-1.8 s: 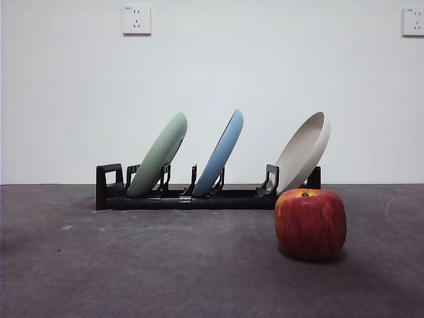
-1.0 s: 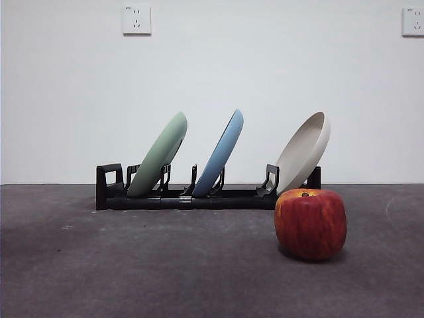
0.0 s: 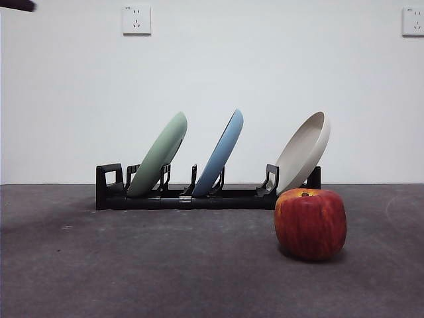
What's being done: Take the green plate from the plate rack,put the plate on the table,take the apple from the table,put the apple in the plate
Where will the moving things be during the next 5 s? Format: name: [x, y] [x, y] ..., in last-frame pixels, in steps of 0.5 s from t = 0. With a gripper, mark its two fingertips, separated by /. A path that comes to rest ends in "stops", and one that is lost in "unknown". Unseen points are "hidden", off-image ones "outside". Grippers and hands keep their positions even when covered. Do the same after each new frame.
green plate: [158, 155] [158, 155] [158, 155] [158, 155] [159, 143] [158, 98] [136, 40] [155, 104] [164, 182] [167, 229] [168, 233]
left gripper: [35, 9]/[63, 0] [126, 66]/[161, 55] [156, 128]/[191, 123] [172, 141]/[188, 139] [172, 125]/[178, 124] [168, 72]/[173, 72] outside [187, 110]/[191, 115] [182, 180]/[183, 188] [180, 231]/[180, 246] [193, 171]/[198, 188]

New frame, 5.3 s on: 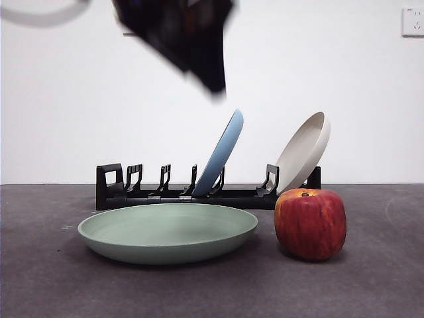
red apple: [310, 224] [310, 224] [310, 224] [313, 218] [265, 137] [194, 191] [183, 209] [179, 210] stops
right gripper: outside [303, 111]/[358, 140] [279, 225]/[348, 216] [283, 232]/[346, 216] [234, 147]/[293, 141] [167, 204]/[220, 191] [157, 224]/[212, 207] [151, 217]/[215, 206] [225, 60]/[284, 83] outside outside

